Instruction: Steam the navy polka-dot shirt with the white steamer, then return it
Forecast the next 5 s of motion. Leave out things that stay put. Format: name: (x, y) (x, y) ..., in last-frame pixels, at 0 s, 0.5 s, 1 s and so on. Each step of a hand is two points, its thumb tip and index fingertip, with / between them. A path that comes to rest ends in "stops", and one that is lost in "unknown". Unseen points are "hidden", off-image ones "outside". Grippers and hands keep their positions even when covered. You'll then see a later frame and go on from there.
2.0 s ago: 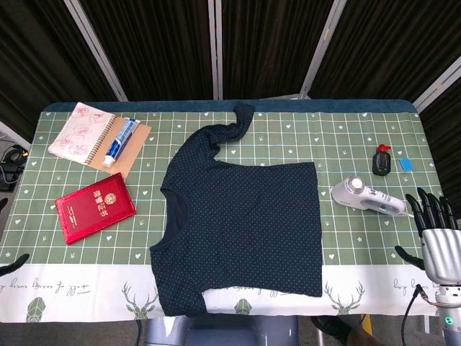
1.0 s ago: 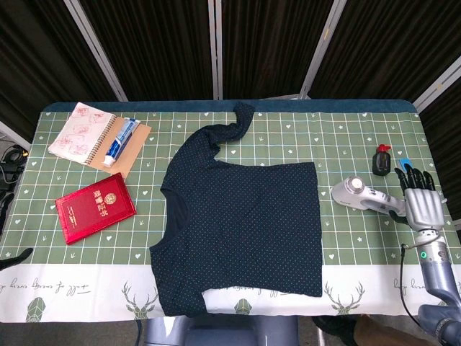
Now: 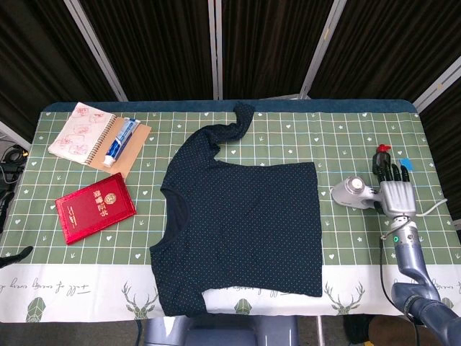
white handheld steamer: (365, 197) (365, 195) (364, 193) (356, 186) (314, 197) (262, 223) (237, 242) (250, 236) (273, 227) (276, 227) (259, 246)
right robot hand: (376, 203)/(377, 167) (376, 201)/(378, 161) (373, 197)/(369, 172) (367, 191)/(362, 173) (327, 198)/(320, 184) (273, 217)/(264, 205) (246, 233)/(235, 221) (260, 229)/(247, 218) (282, 221)/(272, 209) (285, 222)/(274, 211) (268, 239)/(257, 229)

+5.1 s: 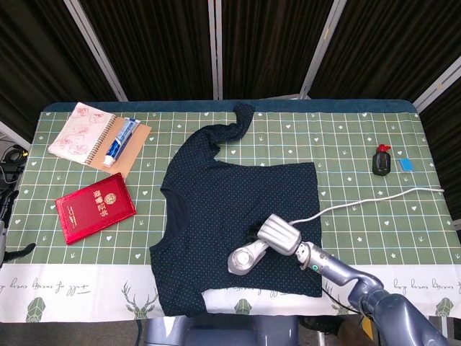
white handheld steamer: (253, 252) (254, 257) (284, 237) (295, 236) (279, 256) (288, 259) (309, 247) (303, 264) (303, 256) (331, 218) (362, 186)
left robot hand: (35, 244)/(18, 191) (34, 245)/(17, 191) (36, 245)/(19, 192) (36, 245)/(20, 192) (37, 246)/(22, 192) (38, 247)/(23, 193) stops
right robot hand: (261, 245)/(251, 234) (263, 250)/(251, 239) (293, 232)/(282, 219) (305, 232)/(293, 218) (288, 250)/(277, 238) (297, 253)/(285, 240) (320, 243)/(308, 229) (313, 259)/(301, 247) (314, 252)/(302, 240) (343, 218)/(332, 205) (372, 190)/(366, 175)

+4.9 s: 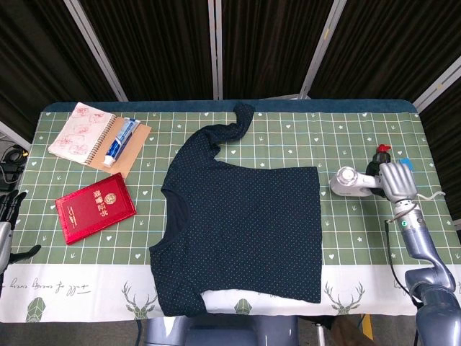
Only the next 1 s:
white handheld steamer: (362, 184) (359, 194) (359, 196)
right robot hand: (373, 188)/(367, 174) (369, 198)/(363, 178) (370, 206)/(366, 162)

